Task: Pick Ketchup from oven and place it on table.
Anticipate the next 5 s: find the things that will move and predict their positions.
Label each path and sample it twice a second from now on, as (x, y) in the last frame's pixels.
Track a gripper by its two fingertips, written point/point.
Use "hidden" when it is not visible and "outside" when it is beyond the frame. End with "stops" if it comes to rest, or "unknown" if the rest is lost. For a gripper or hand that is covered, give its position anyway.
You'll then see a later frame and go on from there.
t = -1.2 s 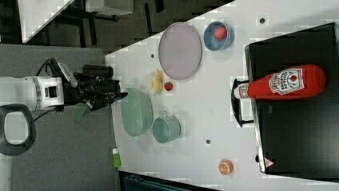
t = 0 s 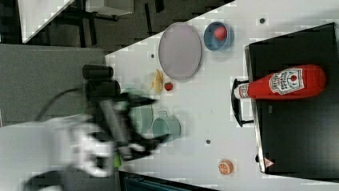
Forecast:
red ketchup bottle: (284, 84) (284, 84) (284, 84) (283, 86) (281, 90) (278, 93) (227, 88) (149, 86) (137, 93) (169, 101) (194, 107)
black robot gripper: (157, 100)/(171, 136) (223, 91)/(230, 130) (270, 79)/(273, 119) (281, 71)/(282, 107) (279, 74)/(279, 108) (276, 77)/(275, 109) (222, 73)/(225, 105) (143, 73)/(153, 98) (128, 82)/(141, 101) (164, 93)/(174, 108) (186, 99)/(194, 114)

